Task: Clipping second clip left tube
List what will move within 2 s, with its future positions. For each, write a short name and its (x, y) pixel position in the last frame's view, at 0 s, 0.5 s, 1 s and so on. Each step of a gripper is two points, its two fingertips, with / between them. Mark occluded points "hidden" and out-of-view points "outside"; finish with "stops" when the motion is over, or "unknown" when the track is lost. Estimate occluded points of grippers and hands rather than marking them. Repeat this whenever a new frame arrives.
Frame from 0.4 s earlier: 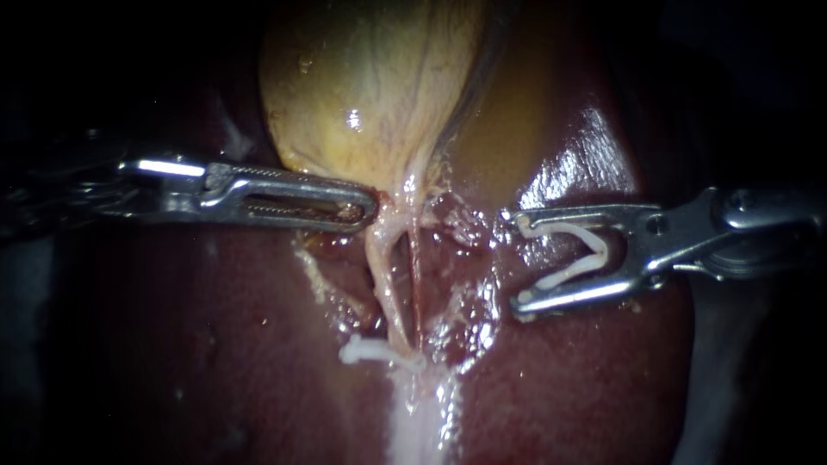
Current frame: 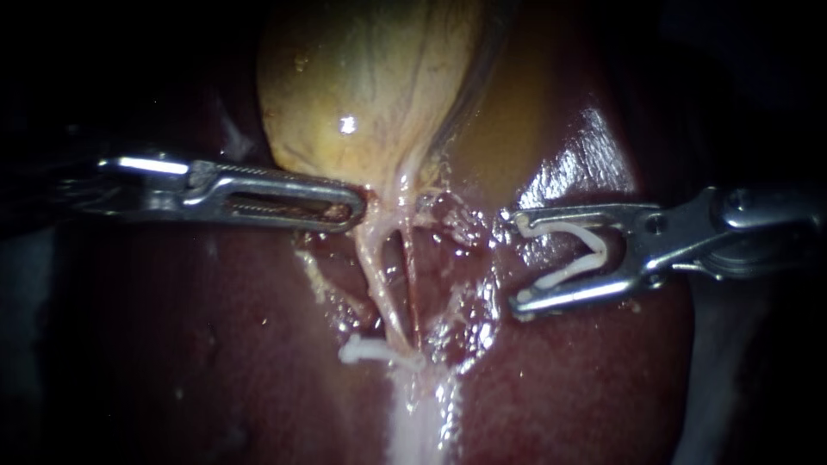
white surgical clip: (563, 258) (549, 264) (490, 296) (431, 328) (372, 360)
left gripper: (364, 207)/(359, 201) (341, 214)/(336, 209) (346, 216)/(341, 211) (351, 217)/(345, 212) (357, 218)/(350, 213)
right gripper: (513, 218)/(512, 309) (499, 222)/(496, 315) (446, 256)/(437, 342) (394, 289)/(377, 369) (341, 323)/(318, 397)

